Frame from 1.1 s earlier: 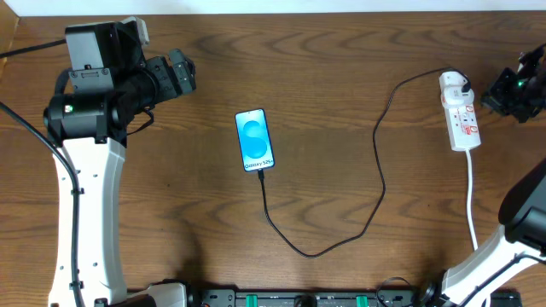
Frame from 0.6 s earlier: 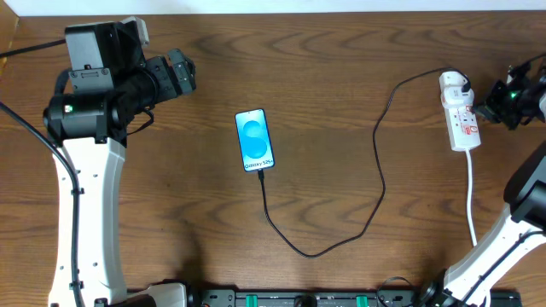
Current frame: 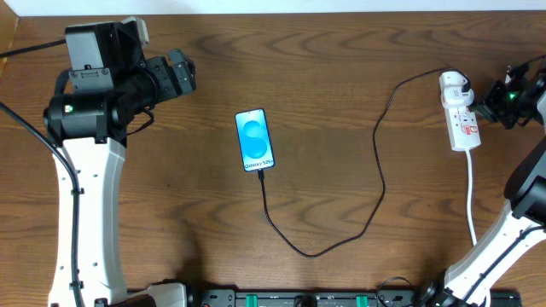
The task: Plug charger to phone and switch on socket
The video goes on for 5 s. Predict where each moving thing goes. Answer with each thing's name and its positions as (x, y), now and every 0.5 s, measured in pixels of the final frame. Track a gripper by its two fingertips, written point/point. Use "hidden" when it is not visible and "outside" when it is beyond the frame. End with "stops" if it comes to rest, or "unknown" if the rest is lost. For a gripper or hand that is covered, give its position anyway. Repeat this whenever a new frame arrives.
right gripper: (468, 108)/(469, 106) (468, 109)/(469, 106) (468, 110)/(469, 107) (468, 112)/(468, 108) (467, 111)/(468, 108) (499, 76)/(501, 72) (447, 102)/(447, 96) (440, 108)/(440, 102) (436, 112)/(436, 106) (433, 116)/(433, 110) (425, 122)/(445, 114)

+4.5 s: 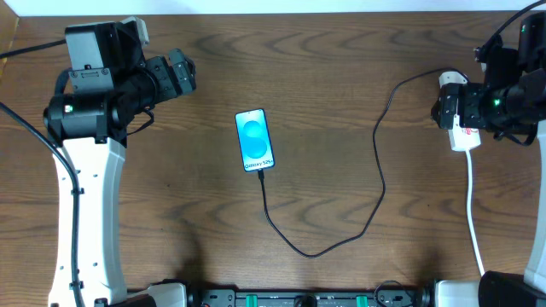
left gripper: (192, 65)/(194, 72) (192, 65)/(194, 72) (192, 65)/(194, 72) (192, 65)/(194, 72) (192, 65)/(194, 72) (192, 65)/(194, 72) (192, 65)/(194, 72) (173, 88)/(192, 91) (141, 127)/(189, 124) (150, 159)/(202, 158) (156, 167)/(206, 167)
right gripper: (433, 116)/(433, 110) (425, 122)/(446, 114) (417, 128)/(460, 118) (405, 157)/(464, 143) (395, 172)/(449, 160) (393, 175)/(446, 163) stops

